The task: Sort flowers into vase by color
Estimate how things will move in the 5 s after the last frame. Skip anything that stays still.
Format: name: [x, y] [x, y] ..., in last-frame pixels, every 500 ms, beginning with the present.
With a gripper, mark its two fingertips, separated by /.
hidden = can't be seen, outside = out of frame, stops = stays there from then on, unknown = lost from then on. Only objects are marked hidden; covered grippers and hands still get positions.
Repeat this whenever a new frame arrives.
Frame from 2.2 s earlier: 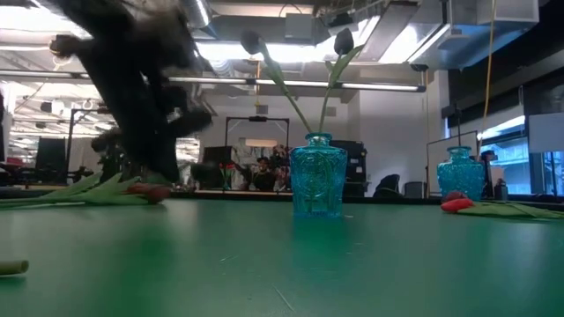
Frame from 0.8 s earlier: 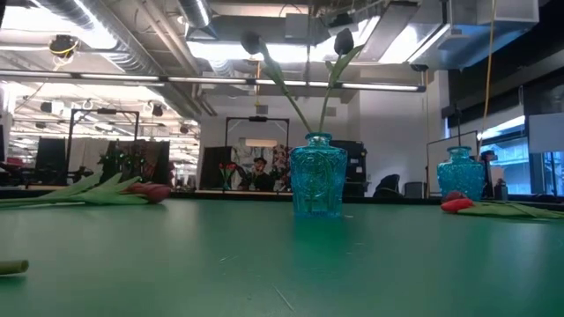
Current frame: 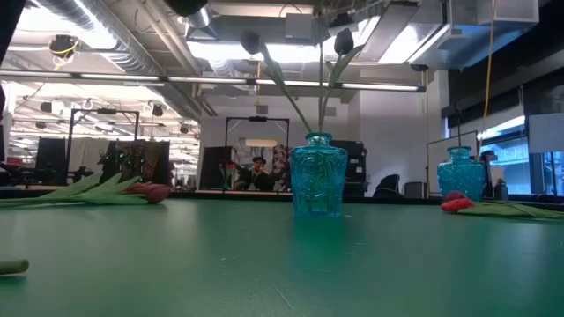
dark purple tulip: [321, 48] [325, 78] [327, 104] [323, 115] [321, 120] stops
green tulip stem: [13, 267] [13, 267] [13, 267] [13, 267] [13, 267] [13, 267] [13, 267] [13, 267] [13, 266] [14, 263] [24, 256]
robot's left gripper: outside outside [339, 29]/[352, 26] [324, 47]/[344, 38] [251, 25]/[259, 3] [94, 95]/[107, 95] outside outside outside outside outside

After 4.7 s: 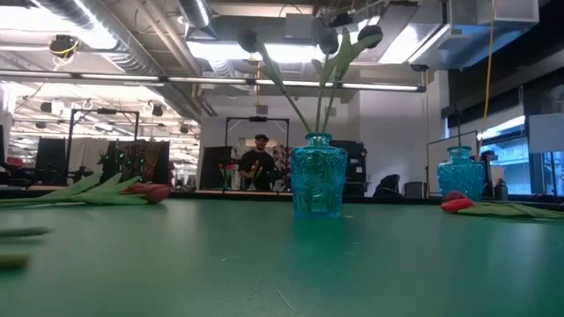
dark purple tulip: [11, 233] [18, 222] [22, 176] [28, 129] hidden hidden [366, 13] [369, 15] [398, 14] [414, 34] [362, 35]
leafy green tulip stem: [13, 232] [22, 220] [40, 179] [68, 198] [84, 207] stops
green tulip stem: [14, 262] [30, 252] stops

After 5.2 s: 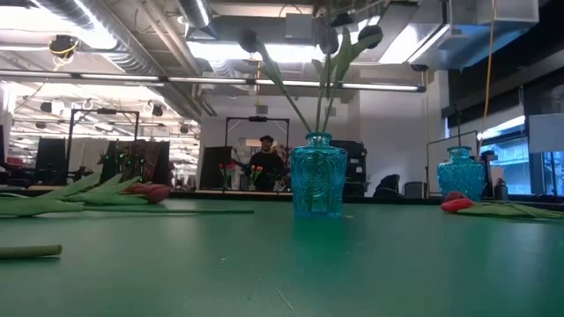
dark purple tulip: [328, 26] [324, 40] [316, 48] [322, 64] [321, 94] [316, 115] [314, 119] stops
bright red tulip: [506, 210] [506, 210] [506, 210] [506, 210] [506, 210] [506, 210] [506, 210] [506, 210] [506, 210] [499, 136] [479, 68]
robot's left gripper: outside [163, 2]/outside [169, 37]/[158, 14] [173, 34]/[164, 10] outside outside outside [192, 74]/[192, 73] [187, 17]/[187, 16] outside outside
robot's right gripper: outside outside outside outside [303, 22]/[306, 25] [302, 15]/[318, 35] [430, 72]/[438, 80] [487, 196]/[503, 192] [482, 216]/[493, 214] [477, 162]/[478, 163] [452, 41]/[452, 41]

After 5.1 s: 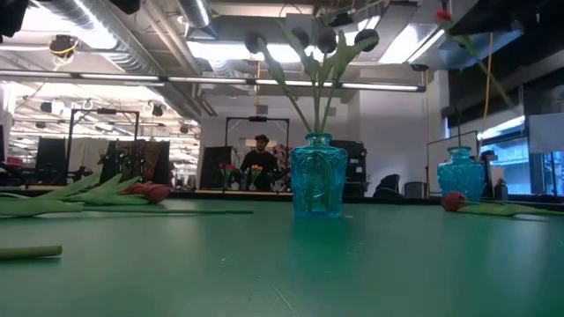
bright red tulip: [474, 55] [449, 59] [436, 74] [435, 89] [440, 93] [444, 110] [443, 121] stops
robot's left gripper: outside outside outside outside outside outside [98, 173]/[91, 158] [119, 148]/[118, 138] [83, 165]/[93, 165] [109, 167]/[122, 168] [93, 175]/[106, 178]
robot's right gripper: [451, 33]/[451, 33] [451, 37]/[451, 37] [428, 36]/[428, 36] [428, 51]/[428, 51] [434, 52]/[434, 52] [431, 73]/[433, 73] [437, 105]/[452, 102] [446, 95]/[464, 98] [418, 62]/[423, 69] [424, 47]/[427, 56] [426, 45]/[428, 56]

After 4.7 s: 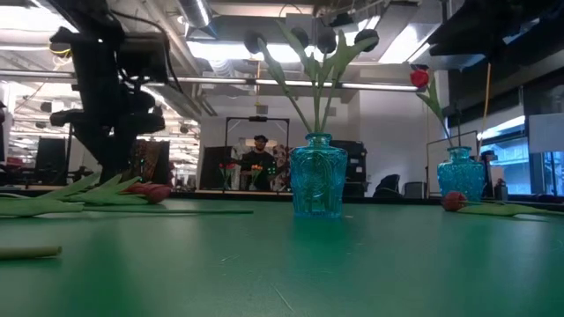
red tulip: [78, 191] [78, 193] [78, 194] [83, 145] [66, 53] [124, 52] [201, 75] [236, 75] [271, 75] [320, 57] [375, 21]
red tulip: [92, 195] [92, 195] [92, 195] [110, 196] [115, 196] stops
robot's left gripper: [111, 168]/[124, 170] [74, 180]/[88, 183] [62, 204]/[75, 207] [94, 166]/[94, 166] [159, 20]/[159, 19] outside outside outside outside outside outside
robot's right gripper: [426, 43]/[429, 53] [423, 50]/[426, 60] [422, 52]/[425, 61] [416, 32]/[417, 42] outside outside outside outside outside outside outside

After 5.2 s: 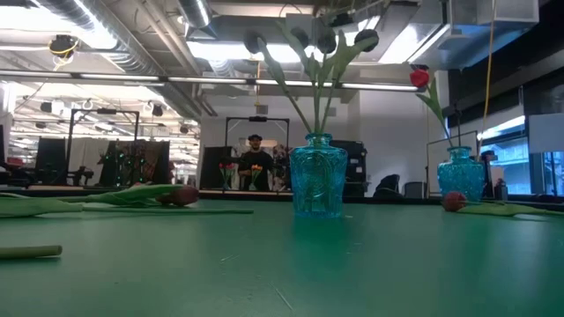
red tulip: [394, 9] [434, 13] [439, 50] [445, 86] [453, 110] [449, 116] [447, 118] stops
robot's left gripper: outside outside outside [226, 3]/outside [219, 34]/[226, 8] [149, 96]/[164, 88] [132, 125]/[150, 125] [124, 153]/[143, 157] [108, 182]/[129, 186] [115, 187]/[136, 188] [115, 200]/[121, 200]
robot's right gripper: outside outside [427, 41]/[428, 41] [432, 45]/[433, 45] [433, 75]/[442, 75] [441, 87]/[461, 89] [451, 60]/[464, 72] [457, 54]/[463, 68] [457, 69]/[462, 83] [455, 62]/[457, 78] [452, 58]/[454, 74]

